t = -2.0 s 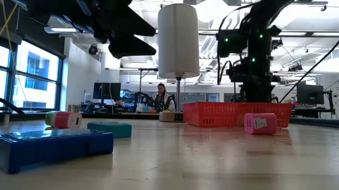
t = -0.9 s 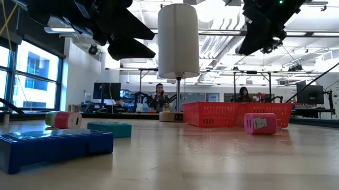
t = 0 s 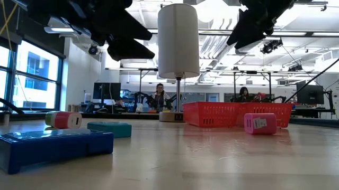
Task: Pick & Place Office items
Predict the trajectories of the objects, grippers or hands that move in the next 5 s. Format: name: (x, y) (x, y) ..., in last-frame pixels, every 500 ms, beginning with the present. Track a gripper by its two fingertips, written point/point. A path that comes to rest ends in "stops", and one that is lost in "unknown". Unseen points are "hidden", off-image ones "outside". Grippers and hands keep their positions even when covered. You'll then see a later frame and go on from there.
robot's left gripper: (153, 54)/(150, 36) (136, 60)/(123, 47) (115, 75)/(100, 67) (96, 92)/(82, 86) (93, 97)/(79, 92) (90, 98)/(74, 91) (89, 98)/(67, 94) (82, 114)/(58, 114) (81, 128)/(59, 130) (76, 132)/(50, 135) (72, 134)/(44, 140)
robot's right gripper: (228, 45)/(235, 49) (227, 32)/(234, 40) (226, 44)/(231, 53) (226, 38)/(230, 49) (224, 34)/(228, 47) stops

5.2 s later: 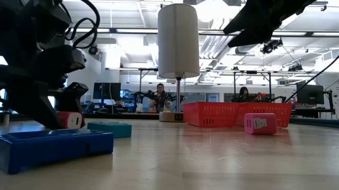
red and white USB charger: (68, 120) (67, 120) (81, 114) (110, 72) (117, 46) (137, 41) (147, 40) (151, 40) (155, 40) (160, 41) (166, 38)
robot's left gripper: (70, 135)/(44, 140) (63, 137)/(52, 139) (88, 117)/(80, 121) (119, 72)/(116, 77) (125, 39)/(126, 45) (145, 39)/(147, 49) (153, 35)/(155, 44) (158, 37)/(161, 45) (161, 38)/(164, 46) (165, 40)/(168, 48) (170, 37)/(173, 45)
robot's right gripper: (224, 33)/(228, 46) (223, 33)/(228, 46) (224, 28)/(226, 44) (219, 17)/(223, 39) (209, 28)/(218, 45) (190, 27)/(198, 46) (187, 18)/(195, 40) (186, 8)/(190, 37) (184, 9)/(188, 39) (171, 21)/(176, 51) (170, 21)/(176, 50)

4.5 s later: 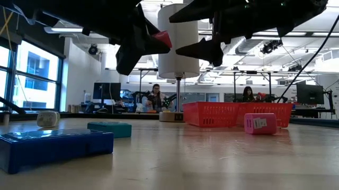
red and white USB charger: (160, 41) (166, 38) (171, 39) (176, 41) (179, 44) (179, 45) (180, 46) (180, 47) (181, 50) (203, 53) (233, 64)
robot's left gripper: (165, 40)/(168, 48) (170, 37)/(173, 45) (181, 41)/(184, 50) (182, 39)/(185, 48) (182, 39)/(185, 48) (182, 39)/(185, 48) (182, 40)/(186, 50) (184, 42)/(188, 52) (183, 39)/(189, 56) (181, 23)/(189, 42) (176, 28)/(186, 46)
robot's right gripper: (171, 21)/(176, 51) (170, 21)/(176, 50) (170, 25)/(176, 53) (171, 30)/(177, 55) (173, 37)/(176, 49) (173, 39)/(175, 48) (174, 41)/(176, 49) (175, 43)/(177, 51) (175, 45)/(177, 52) (187, 53)/(190, 58) (229, 63)/(233, 65)

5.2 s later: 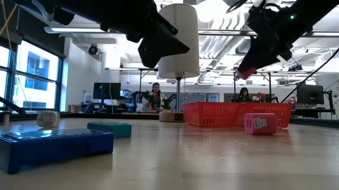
red and white USB charger: (247, 70) (259, 81) (263, 91) hidden hidden hidden hidden hidden hidden hidden hidden
robot's left gripper: (176, 32)/(187, 47) (174, 34)/(185, 49) (176, 36)/(188, 49) (191, 53)/(199, 60) (191, 59)/(198, 58) (191, 60)/(197, 60) (189, 64)/(195, 63) (179, 55)/(180, 54) (140, 74)/(112, 63) (128, 104)/(98, 98) (120, 114)/(89, 107)
robot's right gripper: (239, 71)/(243, 72) (252, 82)/(256, 82) (257, 92)/(261, 91) (253, 105)/(256, 105) (251, 112)/(254, 111) (247, 111)/(250, 110) (241, 108)/(247, 107) (238, 86)/(242, 89) (234, 66)/(236, 73) (233, 54)/(234, 64) (234, 53)/(234, 64)

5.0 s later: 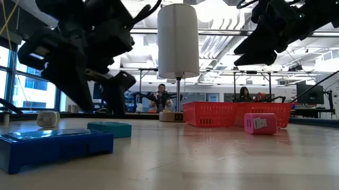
robot's left gripper: (120, 114)/(89, 107) (118, 120)/(87, 114) (115, 121)/(85, 113) (113, 121)/(86, 110) (108, 127)/(77, 125) (113, 134)/(82, 136) (112, 136)/(81, 141) (111, 135)/(78, 142) (107, 158)/(68, 168) (110, 167)/(73, 180) (104, 171)/(65, 185)
robot's right gripper: (234, 53)/(234, 64) (233, 53)/(234, 64) (233, 53)/(234, 64) (233, 53)/(234, 64) (231, 48)/(232, 61) (232, 47)/(232, 60) (233, 62)/(232, 73) (229, 57)/(225, 70) (229, 40)/(223, 56) (236, 30)/(225, 51) (242, 23)/(229, 46)

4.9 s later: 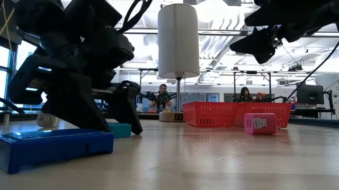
small teal box: (108, 130) (108, 130) (108, 130) (108, 130) (108, 130) (108, 130) (106, 130) (111, 129) (110, 114) (110, 99) (120, 69)
robot's left gripper: (107, 169)/(68, 183) (98, 172)/(56, 187) (100, 175)/outside (102, 174)/outside (109, 177)/outside (112, 176)/outside (104, 178)/(84, 187) (113, 173)/(99, 180) (118, 163)/(108, 169) (127, 132)/(122, 134) (142, 76)/(139, 76)
robot's right gripper: (244, 24)/(231, 47) (234, 1)/(223, 29) outside/(221, 18) outside/(220, 14) outside/(220, 12) outside/(219, 11) outside/(218, 8) outside/(219, 7) outside/(222, 9) outside/(224, 21) outside/(223, 22)

